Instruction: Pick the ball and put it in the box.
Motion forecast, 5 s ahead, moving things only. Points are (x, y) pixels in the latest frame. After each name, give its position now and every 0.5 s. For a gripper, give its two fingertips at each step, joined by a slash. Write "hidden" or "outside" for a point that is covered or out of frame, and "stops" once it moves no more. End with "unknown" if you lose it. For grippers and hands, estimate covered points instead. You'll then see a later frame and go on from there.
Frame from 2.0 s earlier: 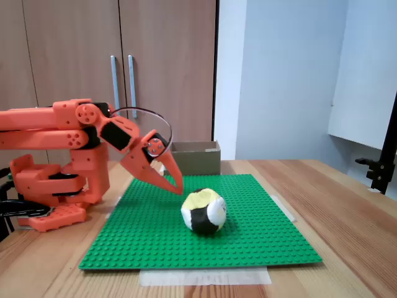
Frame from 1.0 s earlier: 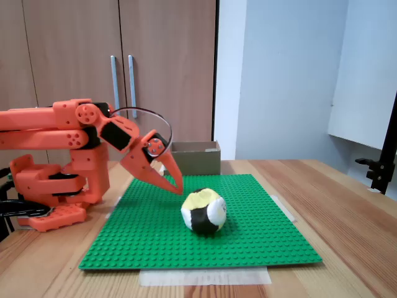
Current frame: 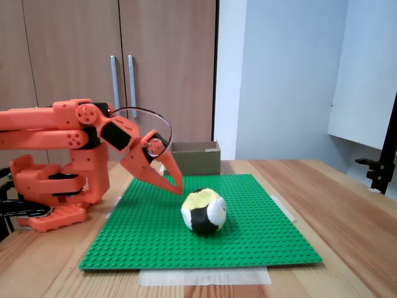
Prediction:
gripper: (186, 200)/(186, 200) (186, 200)/(186, 200) (186, 200)/(186, 200) (186, 200)/(186, 200) (186, 200)/(186, 200) (186, 200)/(186, 200) (186, 199)/(186, 199) (184, 197)/(184, 197) (190, 176)/(190, 176) (200, 159)/(200, 159) (200, 171)/(200, 171)

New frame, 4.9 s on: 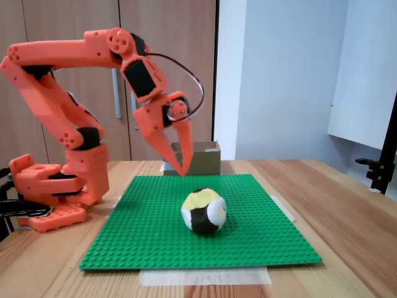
yellow, black and white soft ball: (204, 212) (204, 212) (204, 212) (204, 212) (204, 212) (206, 212) (206, 212) (207, 212) (209, 207) (219, 191) (233, 170)
gripper: (202, 168)/(202, 168) (200, 182)/(201, 178) (193, 194)/(198, 181) (199, 199)/(204, 183) (195, 213)/(199, 195) (205, 214)/(206, 198) (207, 215)/(208, 201) (211, 214)/(211, 204) (216, 210)/(216, 206) (233, 193)/(233, 191) (246, 167)/(245, 166)

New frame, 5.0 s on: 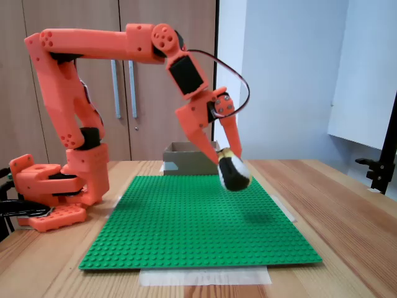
yellow, black and white soft ball: (233, 170) (227, 148) (214, 131) (201, 121) (198, 124) (195, 133) (190, 135) (192, 155) (192, 160) stops
gripper: (246, 167)/(245, 166) (241, 143)/(240, 142) (225, 122)/(223, 122) (210, 114)/(208, 113) (207, 118)/(205, 117) (203, 129)/(201, 128) (198, 132)/(196, 131) (196, 134)/(188, 131) (201, 123)/(192, 120) (212, 110)/(208, 109) (223, 113)/(223, 113)

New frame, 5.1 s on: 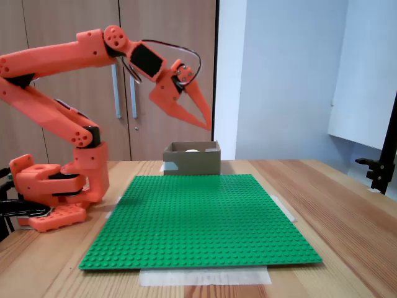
gripper: (222, 115)/(222, 115) (211, 132)/(211, 132) (204, 149)/(204, 149) (201, 171)/(201, 171) (197, 186)/(197, 186) (196, 188)/(196, 188) (192, 193)/(192, 193) stops

